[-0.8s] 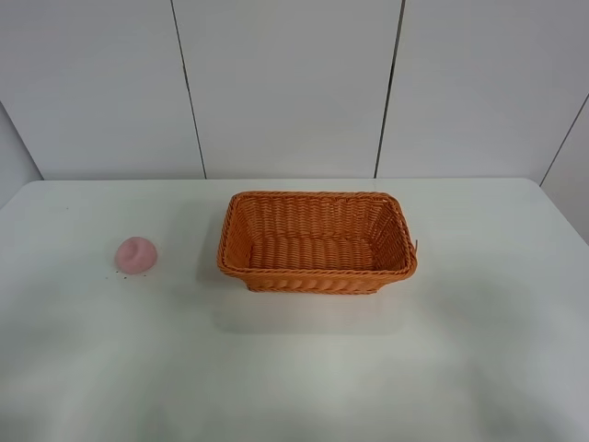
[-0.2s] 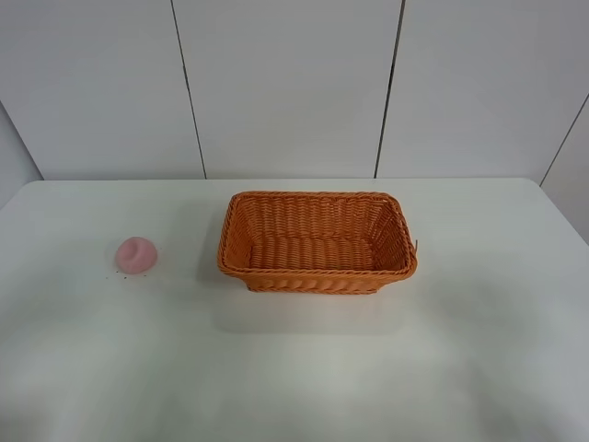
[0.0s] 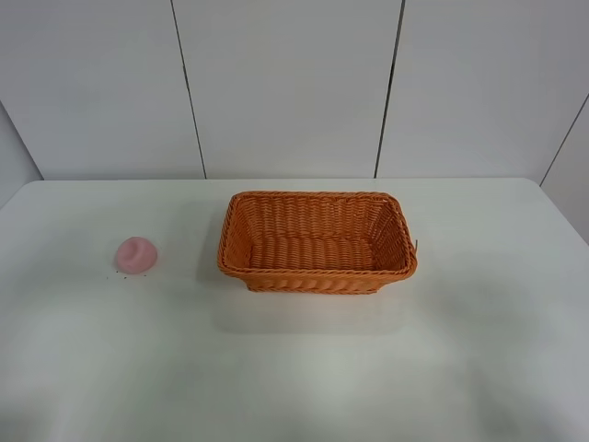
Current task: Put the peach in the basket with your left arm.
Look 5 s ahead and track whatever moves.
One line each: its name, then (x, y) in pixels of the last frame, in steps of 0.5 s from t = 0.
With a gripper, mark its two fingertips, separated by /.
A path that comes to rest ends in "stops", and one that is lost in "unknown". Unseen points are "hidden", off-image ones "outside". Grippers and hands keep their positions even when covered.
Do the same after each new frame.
pink peach: (136, 255) (136, 255) (136, 255) (131, 255) (126, 255) (123, 201) (199, 193) (293, 228) (314, 253) stops
black gripper: outside (33, 214)/(83, 215) (98, 216)/(136, 216) (106, 233)/(131, 236) (115, 249)/(126, 255) (112, 192)/(124, 199) (190, 183)/(201, 191) (288, 220)/(297, 229) (298, 234)/(332, 249) (260, 167)/(304, 179) (167, 148)/(210, 153)

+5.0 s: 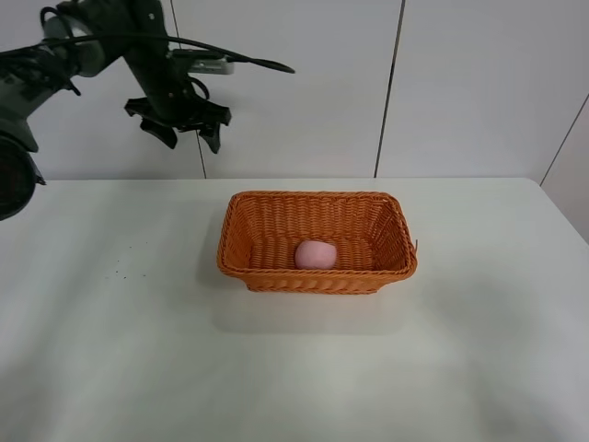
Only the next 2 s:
black gripper: (172, 147)/(215, 153) (108, 155)/(153, 156) (39, 167)/(99, 168) outside outside

